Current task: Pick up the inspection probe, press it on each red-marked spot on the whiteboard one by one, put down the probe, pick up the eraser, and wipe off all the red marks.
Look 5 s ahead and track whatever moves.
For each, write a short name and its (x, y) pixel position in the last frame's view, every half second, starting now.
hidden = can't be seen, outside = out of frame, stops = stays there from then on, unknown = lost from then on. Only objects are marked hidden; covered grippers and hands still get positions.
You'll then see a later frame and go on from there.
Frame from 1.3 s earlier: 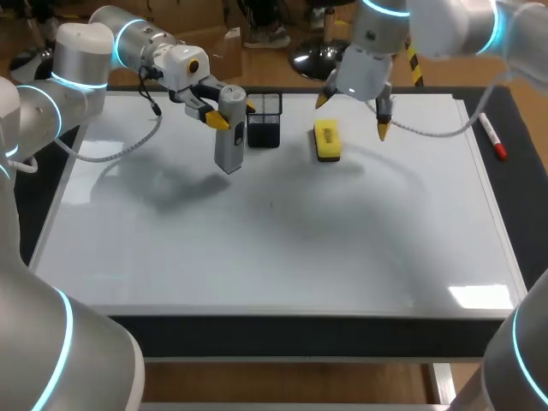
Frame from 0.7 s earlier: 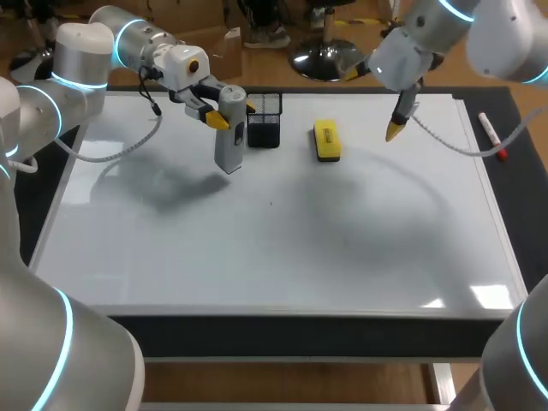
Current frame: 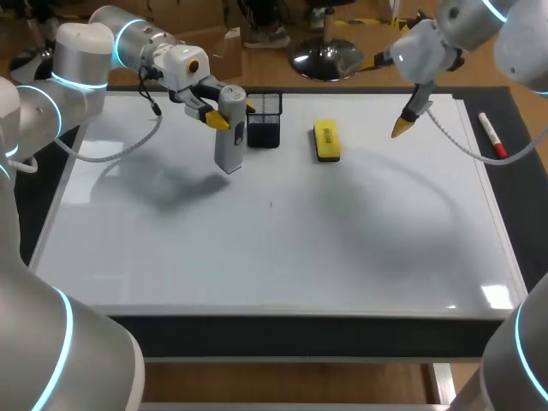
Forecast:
gray inspection probe: (230, 129) (230, 129) (226, 110) (236, 83) (246, 56) (253, 59) (260, 63) (262, 68) (263, 68) (260, 70) (261, 75)
robot's left gripper: (239, 114) (240, 114) (237, 93) (240, 57) (255, 33) (264, 37) (269, 41) (268, 45) (268, 44) (267, 46) (270, 52)

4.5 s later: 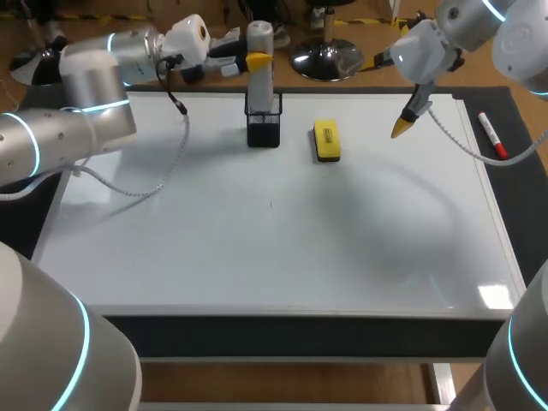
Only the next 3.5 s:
gray inspection probe: (260, 70) (261, 75) (262, 80) (264, 85) (265, 91) (265, 95) (265, 97) (265, 99)
robot's left gripper: (267, 46) (270, 52) (267, 57) (270, 61) (270, 69) (271, 73) (271, 74) (267, 70)

